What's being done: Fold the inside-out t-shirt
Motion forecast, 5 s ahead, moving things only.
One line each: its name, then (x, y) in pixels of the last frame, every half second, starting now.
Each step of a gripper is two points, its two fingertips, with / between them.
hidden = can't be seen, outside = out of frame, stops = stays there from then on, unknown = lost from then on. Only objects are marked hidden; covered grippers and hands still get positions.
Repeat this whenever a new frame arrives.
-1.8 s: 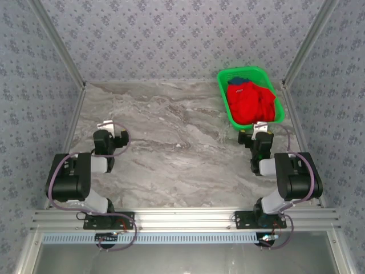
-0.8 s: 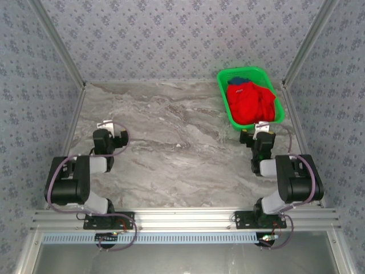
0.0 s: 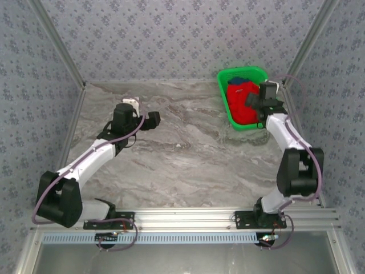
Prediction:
red t-shirt: (250, 103) (250, 103) (252, 87) (201, 112) (161, 132) (165, 134) (165, 134) (165, 134) (166, 134) (171, 131) (171, 123)
green plastic basket: (250, 98) (250, 98) (250, 98) (250, 98) (250, 98) (250, 98) (255, 96) (271, 95) stops
navy blue garment: (245, 100) (245, 100) (245, 100) (245, 100) (245, 100) (245, 100) (250, 98) (266, 98) stops
robot's left gripper: (138, 116)/(156, 114) (138, 120)/(156, 119) (126, 119)/(145, 116) (100, 126)/(119, 116) (106, 128)/(123, 118) (126, 129)/(141, 122) (130, 130)/(144, 124) (138, 131)/(147, 127) (145, 130)/(145, 129) (143, 123)/(143, 123) (136, 91)/(136, 91)
robot's right gripper: (253, 98)/(273, 104) (250, 102)/(251, 102) (247, 57)/(248, 57) (174, 62)/(174, 62) (179, 102)/(187, 99) (216, 116)/(233, 113) (232, 105)/(244, 102) (241, 96)/(256, 95) (180, 150)/(193, 143) (175, 155)/(176, 154) (229, 81)/(229, 81)

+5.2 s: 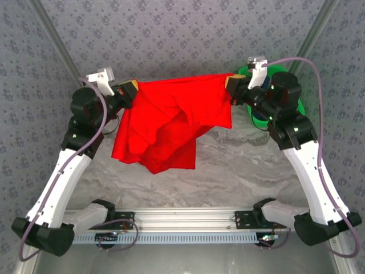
red t-shirt: (169, 119) (184, 128) (190, 134) (190, 134) (190, 134) (190, 134) (184, 115) (180, 103) (181, 98) (220, 107) (200, 139)
robot's left gripper: (135, 82)/(135, 82) (147, 107)/(153, 106) (139, 127)/(150, 124) (135, 124)/(145, 120) (133, 123)/(142, 118) (143, 127)/(145, 125) (125, 95)/(125, 95) (97, 51)/(97, 51) (93, 51)/(93, 51) (133, 107)/(133, 107) (141, 153)/(141, 153)
robot's right gripper: (228, 78)/(228, 78) (228, 91)/(228, 91) (226, 116)/(235, 115) (214, 134)/(222, 133) (220, 124)/(220, 124) (221, 122)/(222, 122) (236, 94)/(236, 94) (251, 63)/(251, 63) (270, 50)/(271, 50) (212, 10)/(213, 10) (177, 105)/(188, 100)

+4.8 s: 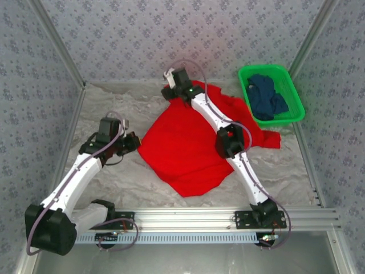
red t-shirt: (201, 139) (199, 138) (198, 138) (194, 137) (189, 136) (188, 136) (188, 136) (188, 135) (189, 134) (189, 132) (190, 131)
robot's left gripper: (139, 142)/(139, 142) (143, 154)/(143, 154) (144, 153)/(144, 153) (144, 163)/(144, 163) (160, 172)/(160, 172) (159, 166)/(159, 166) (157, 167)/(157, 167) (157, 167)/(157, 167) (155, 168)/(155, 168) (153, 168)/(153, 168) (156, 176)/(158, 175)
robot's right gripper: (166, 89)/(176, 84) (207, 100)/(220, 98) (225, 115)/(235, 115) (220, 100)/(220, 100) (196, 83)/(201, 84) (212, 99)/(222, 98) (212, 111)/(219, 110) (225, 93)/(225, 93) (220, 102)/(230, 100) (211, 130)/(218, 130) (211, 105)/(217, 105)

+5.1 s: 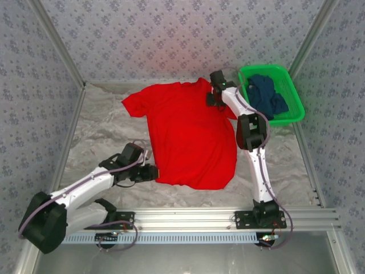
robot's left gripper: (153, 176)/(158, 175) (161, 165)/(172, 171) (190, 178)/(192, 186) (194, 180)/(194, 180) (192, 163)/(192, 163) (190, 158)/(190, 158) (187, 159)/(189, 160) (190, 161)/(195, 167) (192, 158)/(192, 158) (192, 142)/(192, 142) (195, 136)/(195, 136)
robot's right gripper: (210, 103)/(217, 103) (213, 127)/(222, 127) (225, 141)/(235, 142) (225, 144)/(234, 145) (210, 159)/(221, 157) (199, 162)/(206, 158) (202, 156)/(202, 156) (203, 156)/(203, 156) (202, 157)/(211, 153) (188, 171)/(190, 169) (191, 149)/(193, 148)

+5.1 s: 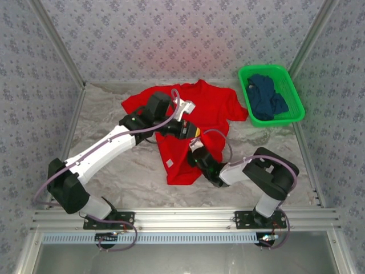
red t-shirt: (188, 124) (188, 124) (189, 123) (189, 123) (189, 122) (190, 121) (190, 122) (191, 122) (192, 129) (189, 131) (185, 132)
robot's left gripper: (199, 133)/(199, 133) (205, 129)/(205, 129) (200, 127)/(200, 127) (198, 130)/(198, 130) (202, 132)/(202, 132) (203, 134)/(203, 134) (210, 140)/(210, 140) (213, 148)/(213, 148) (211, 148)/(211, 148) (200, 132)/(200, 132) (156, 105)/(156, 105)
robot's right gripper: (190, 148)/(193, 147) (184, 137)/(187, 136) (175, 145)/(180, 143) (182, 137)/(187, 135) (188, 135)/(195, 134) (182, 123)/(192, 122) (183, 119)/(196, 121) (182, 114)/(195, 117) (186, 122)/(200, 125) (191, 127)/(196, 128) (193, 133)/(193, 133)

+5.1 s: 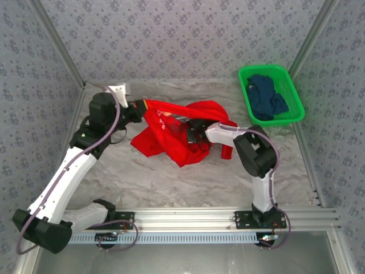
red t-shirt: (184, 132) (178, 128) (172, 124) (169, 137) (175, 131) (181, 135) (188, 117) (187, 104) (187, 117) (180, 130) (180, 131)
robot's left gripper: (145, 102)/(145, 102) (145, 105)/(145, 105) (150, 78)/(150, 78) (147, 111)/(147, 111) (140, 124)/(150, 121) (171, 122)/(177, 125) (196, 150)/(196, 150) (171, 137)/(181, 148) (140, 110)/(156, 112) (154, 107)/(170, 112) (169, 96)/(179, 102)
robot's right gripper: (194, 136)/(194, 136) (187, 135)/(187, 135) (175, 145)/(175, 145) (175, 121)/(175, 121) (179, 104)/(179, 104) (181, 104)/(181, 104) (190, 68)/(190, 68) (185, 57)/(185, 57) (167, 75)/(167, 74) (178, 85)/(178, 85) (180, 85)/(180, 85)

